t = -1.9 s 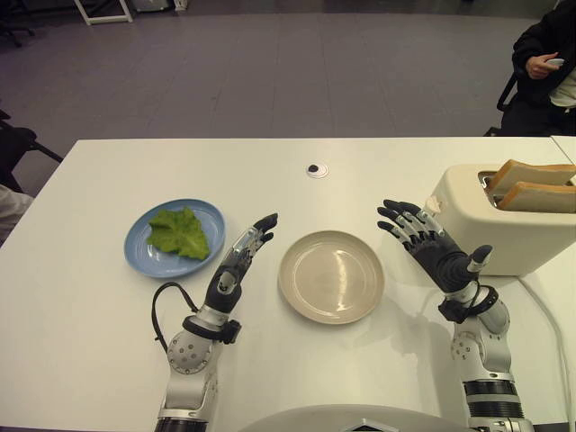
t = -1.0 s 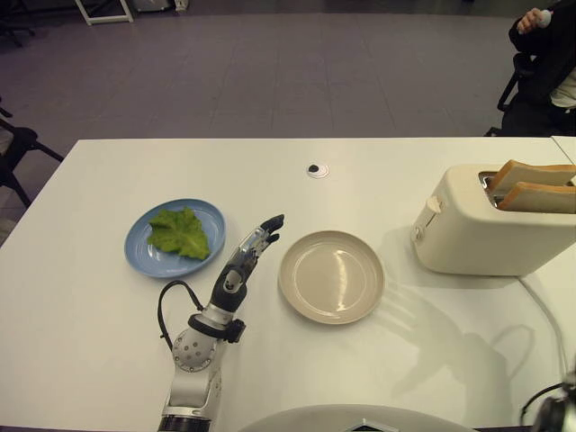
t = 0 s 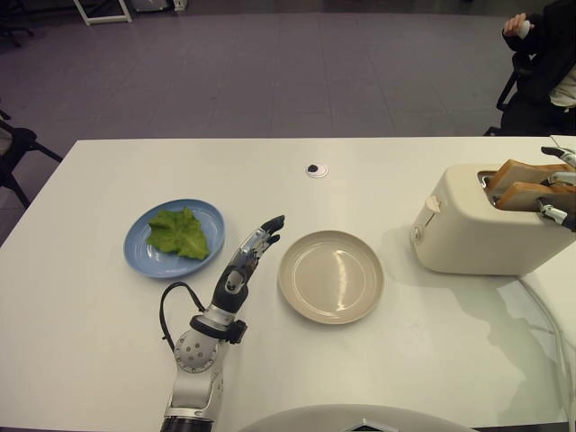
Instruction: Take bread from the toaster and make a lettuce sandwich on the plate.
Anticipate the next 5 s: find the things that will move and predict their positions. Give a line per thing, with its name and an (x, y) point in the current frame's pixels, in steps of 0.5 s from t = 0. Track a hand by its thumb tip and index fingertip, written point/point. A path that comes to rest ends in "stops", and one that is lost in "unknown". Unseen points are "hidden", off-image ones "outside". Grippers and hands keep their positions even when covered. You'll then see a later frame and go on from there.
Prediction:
white bread slice: (533, 208) (538, 112) (375, 248) (335, 277) stops
green lettuce leaf: (178, 233) (178, 233) (178, 233) (178, 233) (178, 233) (179, 233) (175, 230) (177, 231) (239, 213) (303, 238) (337, 261)
left robot hand: (234, 278)/(284, 216) (239, 273)/(285, 212) (242, 270)/(288, 212) (229, 267)/(278, 203) (189, 243)/(175, 201) (191, 250)/(165, 215) (182, 248)/(170, 223) (179, 248)/(175, 227) (237, 227)/(243, 181) (307, 252)/(318, 202) (346, 290)/(356, 234)
right robot hand: (539, 201)/(544, 183) outside (339, 256)/(332, 241) (342, 238)/(319, 226) (393, 222)/(329, 199) (409, 219)/(334, 193) (408, 219)/(332, 193) (406, 221)/(331, 195) (414, 214)/(341, 188) (423, 210)/(350, 182) (428, 209)/(355, 179)
human hand: (526, 16)/(519, 26) (570, 6)/(561, 17) (574, 48)/(569, 60) (574, 51)/(572, 66) (574, 46)/(573, 60) (574, 46)/(574, 60) (574, 47)/(573, 61) (574, 48)/(573, 62) (574, 46)/(569, 60) (572, 46)/(565, 60) (571, 45)/(564, 60)

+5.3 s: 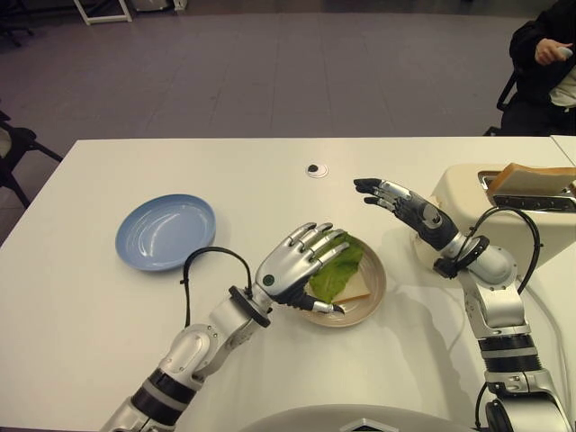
white bread slice: (332, 277) (332, 277) (332, 277) (332, 277) (333, 277) (333, 277) (333, 277) (331, 278) (328, 276) (326, 274) (322, 267)
white bread slice: (527, 190) (526, 189) (526, 181) (512, 159) (418, 186) (375, 233) (340, 273) (338, 282) (334, 276) (329, 271) (326, 264)
green lettuce leaf: (334, 265) (334, 265) (334, 265) (334, 265) (334, 265) hidden hidden (333, 267) (330, 261) (327, 256) (324, 250)
beige plate: (333, 279) (333, 279) (333, 279) (333, 279) (333, 279) (333, 279) (333, 279) (333, 279) (330, 276) (327, 273) (323, 266)
left robot hand: (345, 311)/(348, 245) (307, 288)/(315, 223) (275, 269)/(288, 206) (271, 266)/(282, 207) (274, 273)/(280, 212) (305, 305)/(310, 235) (333, 341)/(339, 264) (340, 366)/(354, 295) (337, 348)/(349, 277) (324, 336)/(332, 276) (292, 343)/(292, 329)
right robot hand: (428, 211)/(355, 181) (485, 197)/(456, 172) (535, 177)/(541, 158) (531, 145)/(533, 129) (433, 171)/(424, 151) (382, 217)/(372, 199) (340, 256)/(330, 240) (336, 264)/(328, 247) (359, 243)/(333, 225) (386, 251)/(350, 232) (387, 341)/(378, 329)
human hand: (572, 44)/(564, 59) (548, 27)/(539, 40) (528, 13)/(519, 24) outside (574, 25)/(572, 39) (574, 40)/(572, 54) (574, 53)/(572, 66) (574, 55)/(572, 68) (574, 43)/(569, 55) (572, 36)/(565, 47) (565, 58)/(557, 69)

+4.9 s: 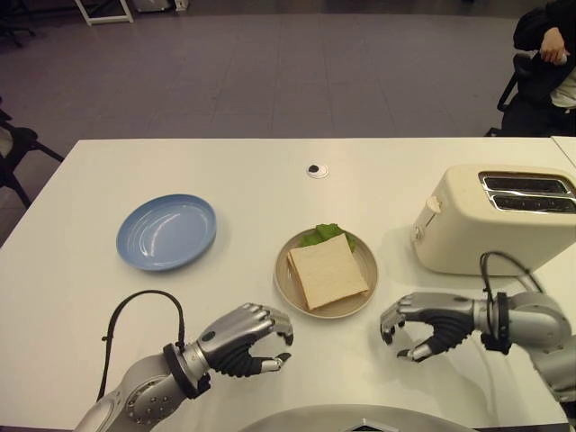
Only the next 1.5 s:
white bread slice: (325, 274) (316, 248) (319, 220) (320, 212)
white bread slice: (328, 271) (319, 246) (321, 217) (321, 210)
green lettuce leaf: (327, 256) (317, 233) (321, 205) (322, 198)
beige plate: (326, 273) (315, 247) (318, 219) (319, 212)
left robot hand: (290, 355)/(290, 342) (297, 308)/(300, 293) (313, 300)/(317, 258) (257, 283)/(290, 220)
right robot hand: (398, 355)/(388, 342) (356, 304)/(352, 293) (345, 275)/(339, 249) (414, 257)/(352, 217)
human hand: (566, 51)/(559, 63) (561, 77)/(551, 87) (569, 55)/(558, 67) (567, 56)/(563, 68)

